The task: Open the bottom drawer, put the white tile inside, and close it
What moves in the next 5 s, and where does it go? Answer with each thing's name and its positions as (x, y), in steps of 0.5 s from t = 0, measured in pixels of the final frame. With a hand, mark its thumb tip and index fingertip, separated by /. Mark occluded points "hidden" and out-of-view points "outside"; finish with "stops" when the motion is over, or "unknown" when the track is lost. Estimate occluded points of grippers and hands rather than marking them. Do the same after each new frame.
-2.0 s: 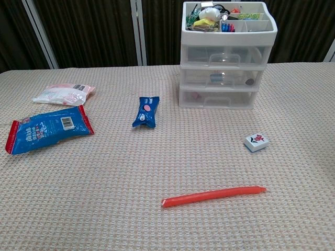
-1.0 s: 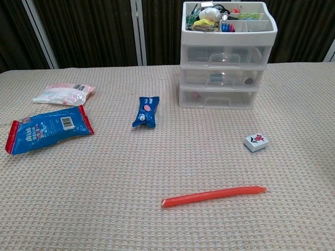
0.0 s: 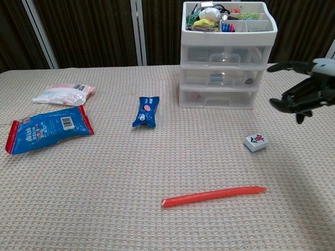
translucent plastic drawer: (220, 76) (220, 76) (220, 76) (220, 76) (220, 76) (220, 76) (220, 76) (217, 76) (214, 79) (214, 84) (214, 84)
white plastic drawer cabinet: (224, 55) (224, 55) (224, 55) (224, 55) (224, 55) (224, 55) (224, 55) (221, 55) stops
right robot hand: (271, 101)/(268, 70) (219, 103)/(224, 89) (207, 99)/(215, 89) (205, 95)/(215, 88) (207, 88)/(212, 85) (205, 85)/(209, 83) (204, 82)/(207, 80) (198, 86)/(202, 84) (194, 91)/(198, 89) (193, 105)/(198, 103) (200, 106)/(204, 99)

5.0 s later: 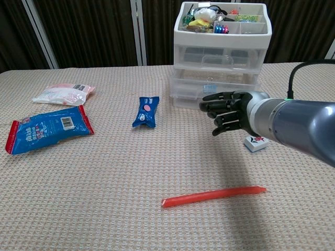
translucent plastic drawer: (214, 84) (214, 84) (214, 84) (210, 89) (209, 94) stops
right robot hand: (200, 106)/(204, 99) (231, 84)/(231, 66) (241, 94)/(240, 83) (234, 99)/(231, 95) (234, 105)/(230, 95) (244, 110)/(245, 81) (277, 138)/(272, 98) (268, 152)/(265, 122) (258, 150)/(257, 127) (262, 149)/(261, 132) (261, 151)/(260, 132)

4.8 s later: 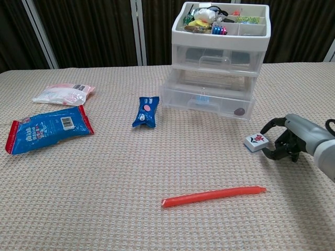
white mahjong tile: (256, 143) (256, 143) (256, 141) (261, 137) (275, 99) (258, 79) (227, 101) (208, 98) stops
right robot hand: (263, 150)/(262, 133) (258, 153)/(257, 131) (258, 150)/(258, 132) (264, 145)/(265, 129) (279, 107)/(280, 91) (261, 86)/(263, 70) (239, 88)/(242, 75) (229, 79)/(234, 66) (267, 124)/(242, 83) (269, 154)/(225, 111) (249, 156)/(202, 125)

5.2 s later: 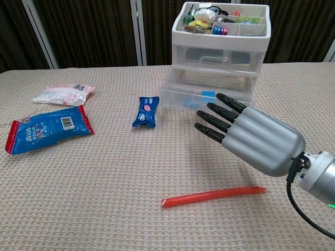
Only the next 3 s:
white mahjong tile: (208, 98) (208, 98) (211, 94) (213, 88) (217, 79) stops
translucent plastic drawer: (209, 95) (209, 95) (212, 91) (213, 85) (217, 77) stops
right robot hand: (242, 152)/(195, 125) (236, 146)/(191, 127) (242, 133)/(201, 116) (245, 125)/(206, 107) (254, 114)/(218, 98) (265, 119)/(227, 92) (273, 125)/(234, 84)

